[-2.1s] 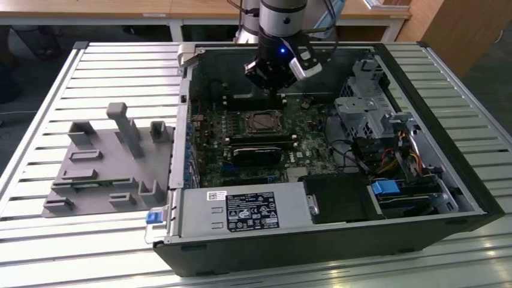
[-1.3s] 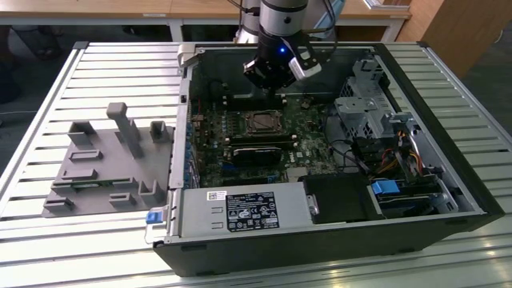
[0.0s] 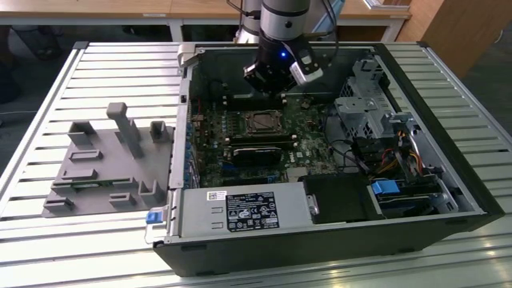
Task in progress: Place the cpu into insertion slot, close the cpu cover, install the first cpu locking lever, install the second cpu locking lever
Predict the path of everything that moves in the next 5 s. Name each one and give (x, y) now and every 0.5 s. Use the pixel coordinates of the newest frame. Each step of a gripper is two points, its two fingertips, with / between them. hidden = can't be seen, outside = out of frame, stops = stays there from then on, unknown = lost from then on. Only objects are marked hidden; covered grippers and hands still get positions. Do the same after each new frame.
gripper: (271, 104)/(270, 104) (271, 107)/(270, 107) (271, 111)/(270, 111) (271, 110)/(270, 110) (271, 113)/(271, 113) (272, 116)/(271, 116) (273, 118)/(272, 118) (273, 122)/(272, 122) (269, 123)/(268, 123) (268, 126)/(267, 126) (261, 127)/(260, 127)

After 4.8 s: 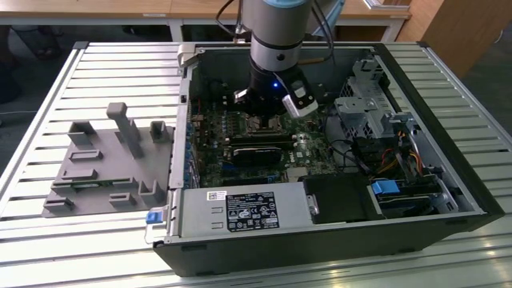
gripper: (264, 126)/(263, 126) (258, 128)/(257, 129) (257, 131)/(256, 131) (257, 130)/(256, 130) (255, 130)/(254, 130) (254, 131)/(253, 131) (253, 133)/(252, 133) (252, 132)/(251, 132) (251, 132)/(250, 132) stops

